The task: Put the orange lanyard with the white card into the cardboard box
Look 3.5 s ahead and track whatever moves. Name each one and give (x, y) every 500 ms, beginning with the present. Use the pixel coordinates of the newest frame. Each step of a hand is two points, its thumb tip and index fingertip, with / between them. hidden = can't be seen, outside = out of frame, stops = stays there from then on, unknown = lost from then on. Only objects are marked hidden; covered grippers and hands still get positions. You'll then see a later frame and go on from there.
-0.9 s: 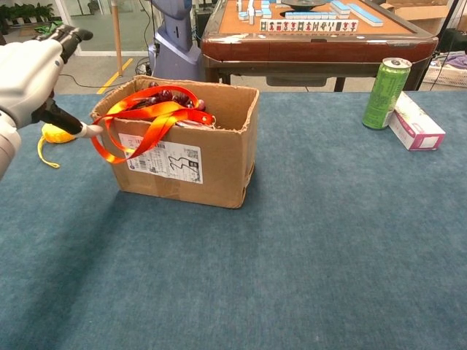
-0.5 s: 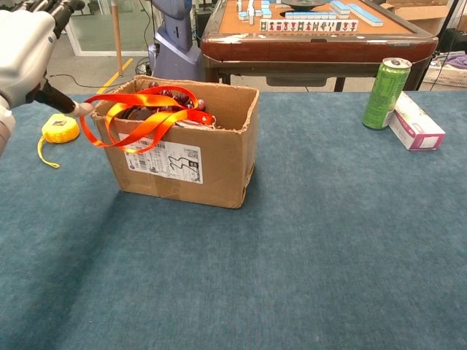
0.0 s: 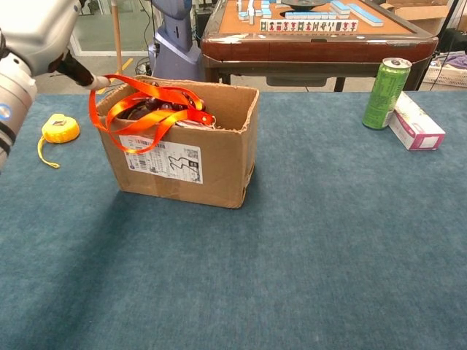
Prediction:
left five-fingered robot hand: (109, 82)/(99, 0) (152, 69)/(155, 0) (166, 90)/(187, 1) (146, 79)/(152, 0) (106, 81)/(100, 0) (72, 109)/(65, 10) (45, 144)/(39, 28) outside

